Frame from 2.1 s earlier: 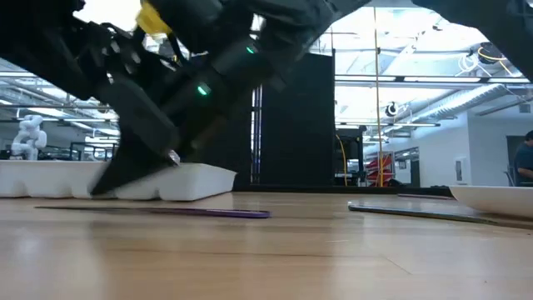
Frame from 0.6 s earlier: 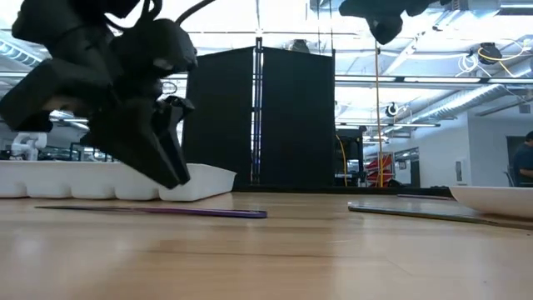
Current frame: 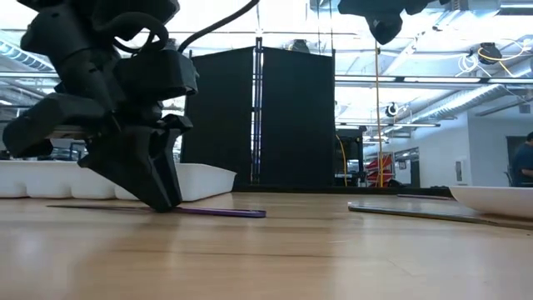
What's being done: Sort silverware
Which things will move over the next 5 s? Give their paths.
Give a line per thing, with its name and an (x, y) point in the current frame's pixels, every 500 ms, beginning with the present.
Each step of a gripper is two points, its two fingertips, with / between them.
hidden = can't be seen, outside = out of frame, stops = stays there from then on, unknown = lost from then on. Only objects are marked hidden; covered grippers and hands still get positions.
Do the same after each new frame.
iridescent purple knife: (157, 210) (157, 210) (155, 210) (151, 209) (151, 206) (151, 205) (152, 205) (152, 210) (136, 209) (150, 211) (150, 211)
robot's left gripper: (178, 203)/(167, 208) (170, 211)/(158, 216) (163, 223)/(155, 226) (166, 212)/(161, 214) (169, 203)/(163, 204) (170, 201)/(165, 202) (170, 200)/(165, 201) (171, 200)/(165, 201) (170, 200)/(165, 201) (191, 165)/(187, 165) (184, 186)/(181, 185)
robot's right gripper: (339, 7)/(339, 7) (340, 9)/(340, 9) (340, 9)/(340, 9) (340, 9)/(340, 9) (340, 9)/(340, 9) (311, 106)/(311, 106) (260, 145)/(262, 160) (233, 218)/(244, 214) (235, 219)/(238, 217) (245, 198)/(247, 196) (234, 170)/(244, 167)

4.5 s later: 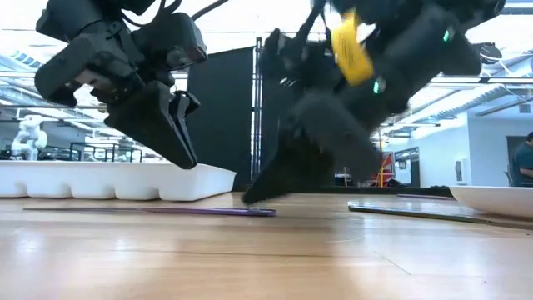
robot's left gripper: (191, 165)/(187, 165) (184, 186)/(181, 185) (185, 189)/(175, 189) (178, 216)/(166, 220) (172, 220)/(167, 221) (178, 214)/(173, 216) (179, 213)/(175, 215) (180, 204)/(175, 206) (180, 201)/(176, 204) (181, 199)/(177, 201) (182, 197)/(173, 202)
robot's right gripper: (245, 198)/(247, 196) (234, 170)/(244, 167) (237, 173)/(247, 169) (241, 177)/(251, 173) (242, 177)/(251, 173) (254, 202)/(265, 199) (257, 206)/(266, 207) (254, 206)/(263, 207) (251, 224)/(258, 223) (255, 228)/(257, 227) (255, 227)/(257, 226)

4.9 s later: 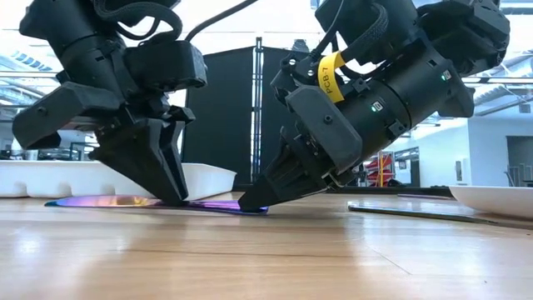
iridescent purple knife: (157, 204) (153, 204) (150, 204) (147, 203) (152, 202) (159, 202) (162, 202) (174, 185) (200, 119) (248, 21) hidden
robot's left gripper: (183, 197)/(176, 201) (186, 193)/(167, 204) (169, 206)/(146, 214) (156, 210)/(153, 211) (156, 210)/(155, 210) (163, 208)/(163, 209) (177, 204)/(170, 208) (191, 137)/(176, 140) (185, 20)/(176, 4) (160, 13)/outside outside
robot's right gripper: (255, 227)/(257, 227) (254, 226)/(257, 225) (249, 218)/(251, 216) (247, 214)/(250, 212) (254, 194)/(256, 192) (258, 212)/(260, 210) (259, 213)/(259, 213) (268, 204)/(268, 204) (277, 116)/(277, 116) (321, 51)/(321, 51) outside

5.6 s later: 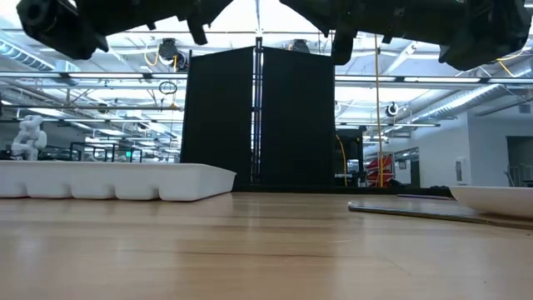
iridescent purple knife: hidden hidden hidden hidden hidden hidden (252, 12) (175, 75) (99, 139) hidden hidden
robot's left gripper: outside outside outside outside outside outside (252, 5)/(252, 5) (176, 89)/(176, 89) (102, 141)/(103, 140) (87, 165)/(88, 165) (82, 177)/(84, 177)
robot's right gripper: outside outside outside outside outside outside outside/(285, 11) outside/(284, 14) outside/(284, 14) outside/(284, 17) (277, 0)/(283, 20)

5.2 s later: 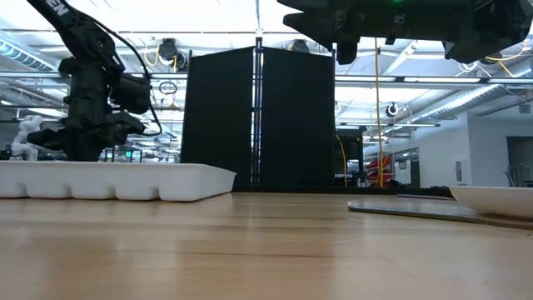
dark metallic knife: (454, 217) (454, 217) (454, 217) (454, 217) (454, 217) (454, 217) (452, 217) (440, 218) (400, 219) (315, 214) (281, 209)
robot's left gripper: (81, 179)/(82, 178) (79, 178)/(95, 174) (127, 135)/(139, 125) (196, 86)/(192, 67) (216, 42)/(196, 23) (225, 38)/(207, 18) (225, 39)/(207, 20) (225, 39)/(207, 20) (225, 40)/(206, 20) (174, 106)/(151, 81) (180, 145)/(162, 137)
robot's right gripper: (277, 1)/(283, 20) (277, 2)/(283, 22) (276, 5)/(282, 25) (263, 53)/(271, 70) (332, 130)/(340, 144) (393, 180)/(402, 184) (401, 213)/(406, 209) (408, 230)/(409, 228) (342, 216)/(343, 216) (248, 213)/(248, 212) (228, 195)/(228, 195)

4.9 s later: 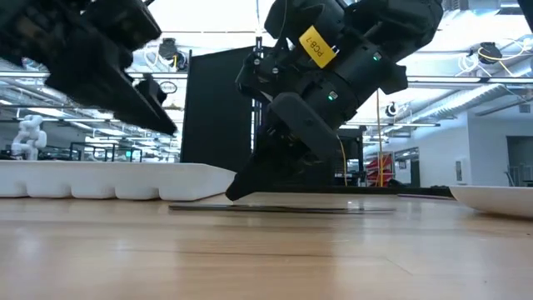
robot's left gripper: (174, 129)/(153, 117) (226, 162)/(215, 160) (268, 187)/(268, 189) (280, 207)/(281, 209) (278, 215)/(279, 217) (283, 209)/(283, 210) (284, 191)/(284, 192) (262, 168)/(262, 167) (212, 183)/(204, 185) (214, 181)/(203, 184) (218, 178)/(208, 181)
robot's right gripper: (228, 195)/(228, 195) (229, 154)/(229, 154) (332, 100)/(332, 100) (347, 102)/(347, 102) (347, 102)/(347, 102) (347, 102)/(347, 102) (348, 148)/(348, 148) (319, 163)/(319, 163) (299, 154)/(299, 156) (267, 207)/(268, 207) (264, 184)/(264, 185)

